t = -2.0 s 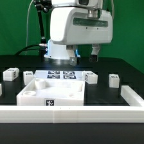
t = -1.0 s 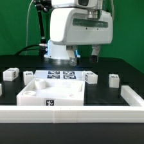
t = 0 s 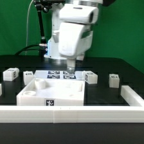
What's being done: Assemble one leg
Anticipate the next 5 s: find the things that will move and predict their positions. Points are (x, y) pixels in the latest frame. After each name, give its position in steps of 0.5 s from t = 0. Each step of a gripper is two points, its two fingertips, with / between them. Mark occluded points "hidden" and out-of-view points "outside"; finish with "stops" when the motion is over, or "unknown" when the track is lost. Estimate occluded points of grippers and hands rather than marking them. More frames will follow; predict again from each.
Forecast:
white square tabletop: (54, 93) (54, 93) (54, 93) (54, 93) (54, 93) (54, 93) (54, 93) (52, 93) (61, 93) (71, 94) (92, 97)
gripper: (73, 72)/(79, 67) (65, 72)/(72, 67) (56, 77)/(60, 72) (59, 79)/(63, 73) (58, 84)/(62, 78) (56, 88)/(61, 81) (58, 85)/(59, 84) (58, 85)/(59, 84) (63, 85)/(63, 85) (64, 85)/(64, 85) (88, 88)/(88, 87)

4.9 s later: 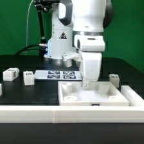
white square tabletop: (91, 96) (99, 98) stops
gripper: (84, 87)/(84, 87) (94, 89)/(94, 89) (95, 91)/(93, 87) (95, 93)/(92, 86) (102, 72)/(100, 68) (98, 72)/(102, 69) (101, 72)/(115, 70) (102, 73)/(120, 71) (105, 74)/(126, 73) (105, 73)/(126, 73) (104, 74)/(125, 74)

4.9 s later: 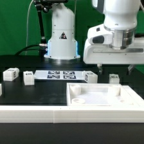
white table leg with tags: (114, 81) (114, 81) (114, 81) (114, 81) (113, 81) (112, 72) (111, 63) (113, 59) (117, 58) (121, 62) (127, 66)
gripper: (105, 74)/(125, 74) (104, 77)/(124, 77) (104, 79)/(124, 80) (105, 80)/(121, 81) (109, 80)/(117, 81) (107, 66)/(116, 66) (108, 65)/(117, 65) (109, 57)/(119, 56) (112, 54)/(122, 53) (116, 50)/(128, 48) (116, 56)/(127, 55)

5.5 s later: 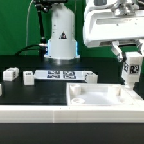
white table leg with tags: (132, 69) (127, 81) (127, 86) (126, 87) (125, 87) (125, 87) (125, 87) (125, 87) (125, 87) (125, 87) (127, 87)
gripper: (126, 60)/(137, 59) (120, 71)/(132, 70) (120, 77)/(132, 76) (119, 79)/(131, 78) (112, 81)/(137, 79) (112, 79)/(138, 77) (110, 81)/(137, 79) (110, 80)/(137, 77) (115, 80)/(133, 78) (118, 80)/(131, 78) (122, 79)/(134, 80)

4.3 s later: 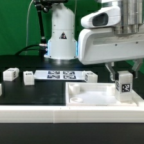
white square tabletop: (98, 97) (99, 98) (100, 98) stops
white table leg with tags: (124, 87) (126, 87) (128, 88) stops
gripper: (118, 80)/(130, 78) (121, 79)/(134, 79) (124, 78)/(134, 80) (122, 78)/(137, 81) (117, 79)/outside (117, 80)/outside (116, 82)/(143, 81) (124, 82)/(136, 81) (122, 82)/(135, 82) (125, 82)/(134, 83) (122, 81)/(137, 84)

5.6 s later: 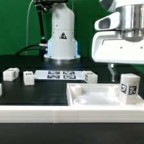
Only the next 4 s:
gripper: (119, 82)/outside (119, 82)/outside (118, 83)/(143, 82) (124, 83)/(136, 83) (124, 83)/(137, 83) (123, 83)/(136, 84) (125, 82)/(134, 84) (118, 81)/(143, 85) (115, 82)/outside

